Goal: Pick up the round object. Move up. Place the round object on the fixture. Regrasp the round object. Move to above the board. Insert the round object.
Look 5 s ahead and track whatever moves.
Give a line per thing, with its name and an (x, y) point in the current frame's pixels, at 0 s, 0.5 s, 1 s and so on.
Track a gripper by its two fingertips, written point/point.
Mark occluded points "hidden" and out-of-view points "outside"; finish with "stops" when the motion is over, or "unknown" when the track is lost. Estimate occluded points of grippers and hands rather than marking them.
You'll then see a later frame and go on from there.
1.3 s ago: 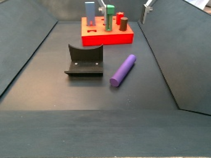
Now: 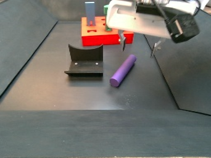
purple cylinder: (123, 71) (123, 71) (123, 71) (123, 71) (127, 73) (128, 74) (129, 67) (130, 57) (132, 42) (136, 24) (132, 21)
gripper: (124, 51)/(149, 56) (120, 57)/(143, 63) (120, 62)/(142, 68) (120, 63)/(141, 69) (126, 66)/(136, 69) (127, 66)/(137, 69) (127, 62)/(137, 65) (128, 51)/(139, 54) (130, 37)/(142, 40) (134, 20)/(146, 23) (125, 18)/(138, 20)

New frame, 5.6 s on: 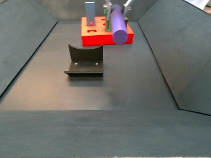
purple cylinder: (118, 23) (106, 20) (96, 19) (91, 20) (88, 21) (88, 29) (87, 38) (85, 46) (85, 49) stops
gripper: (109, 19)/(122, 20) (97, 20)/(110, 21) (90, 12)/(102, 13) (82, 11)/(94, 11) (81, 9)/(93, 9) (82, 12)/(93, 11) (82, 30)/(93, 30) (76, 38)/(99, 38) (73, 23)/(98, 23) (70, 5)/(97, 4) outside

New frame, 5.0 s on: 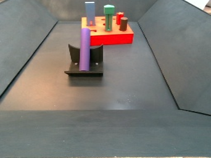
purple cylinder: (85, 49) (85, 49) (85, 49) (85, 49) (85, 49) (85, 49) (85, 49) (86, 49) (86, 49) (87, 39) (88, 21)
gripper: outside outside outside outside outside outside (70, 7)/(98, 5) (73, 28)/(98, 26) (79, 41)/(93, 40) (82, 31)/(93, 31) (82, 8)/(95, 8)

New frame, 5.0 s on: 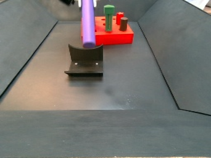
purple cylinder: (88, 21) (90, 1) hidden hidden hidden hidden hidden hidden (107, 1) (105, 3) (103, 8)
gripper: (82, 8)/(95, 8) outside outside outside outside outside outside outside outside outside outside

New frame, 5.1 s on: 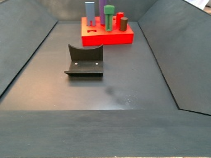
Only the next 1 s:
purple cylinder: (103, 10) (105, 12) (106, 14)
gripper: outside outside (102, 4)/(110, 5)

